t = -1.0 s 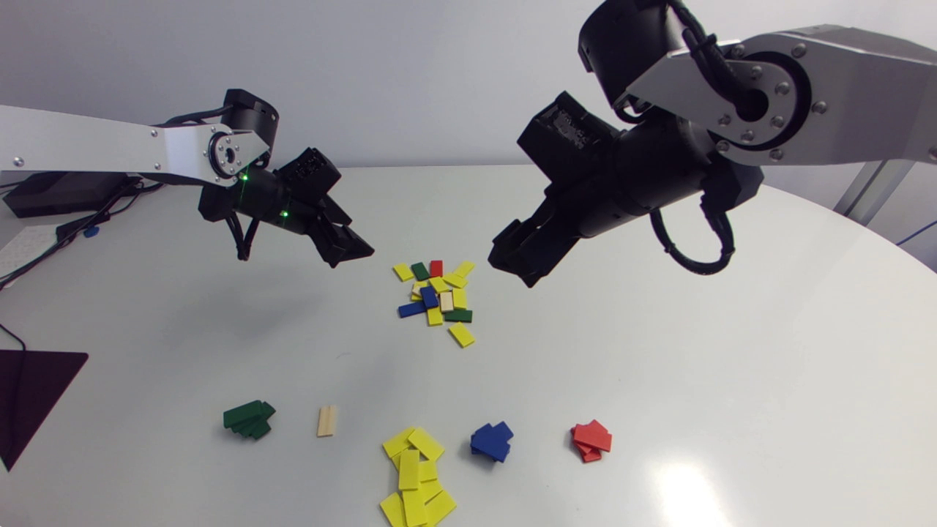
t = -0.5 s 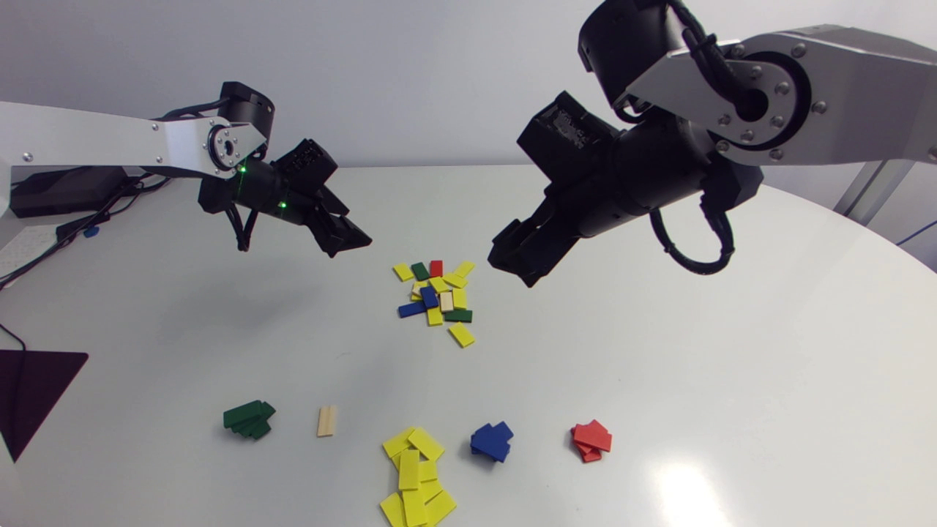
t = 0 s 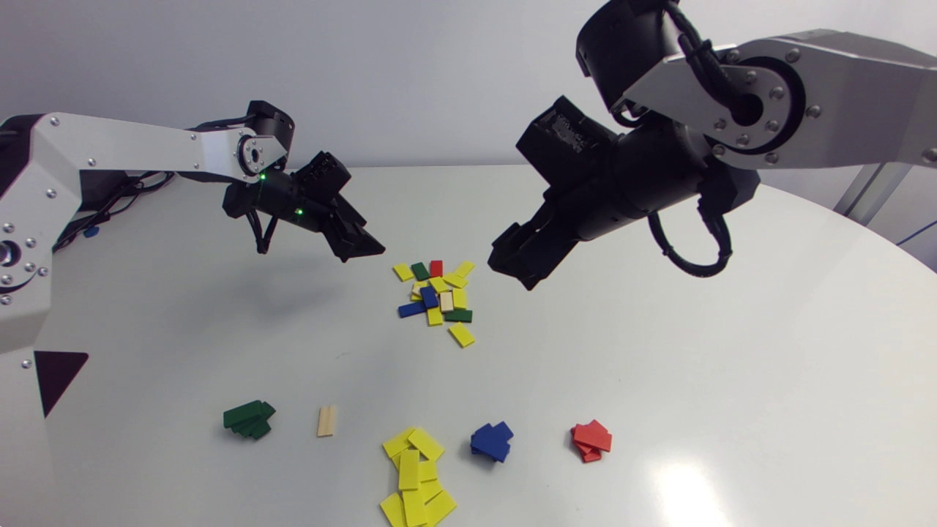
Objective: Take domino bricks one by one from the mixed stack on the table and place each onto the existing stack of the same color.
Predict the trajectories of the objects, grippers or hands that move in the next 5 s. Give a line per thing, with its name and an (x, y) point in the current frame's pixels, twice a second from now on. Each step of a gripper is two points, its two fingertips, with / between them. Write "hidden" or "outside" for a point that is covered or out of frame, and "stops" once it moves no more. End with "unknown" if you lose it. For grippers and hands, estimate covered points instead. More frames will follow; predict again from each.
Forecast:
yellow domino brick: (403, 272) (403, 272) (403, 272) (403, 272) (403, 272) (401, 273) (399, 275) (398, 300) (396, 361) (394, 422) (401, 456)
robot's left gripper: (366, 226)/(385, 257) (376, 239)/(391, 268) (384, 250)/(399, 277) (393, 260)/(406, 288) (401, 262)/(413, 291) (402, 265)/(411, 288) (405, 271)/(410, 286) (394, 263)/(399, 280) (389, 289)/(392, 314) (391, 409)/(389, 445) (407, 455)/(404, 493)
robot's right gripper: (487, 273)/(533, 229) (485, 284)/(529, 240) (482, 286)/(526, 242) (481, 286)/(526, 243) (482, 286)/(526, 242) (482, 286)/(526, 244) (488, 282)/(531, 242) (490, 293)/(533, 252) (491, 294)/(533, 253) (497, 307)/(540, 264) (499, 312)/(542, 268)

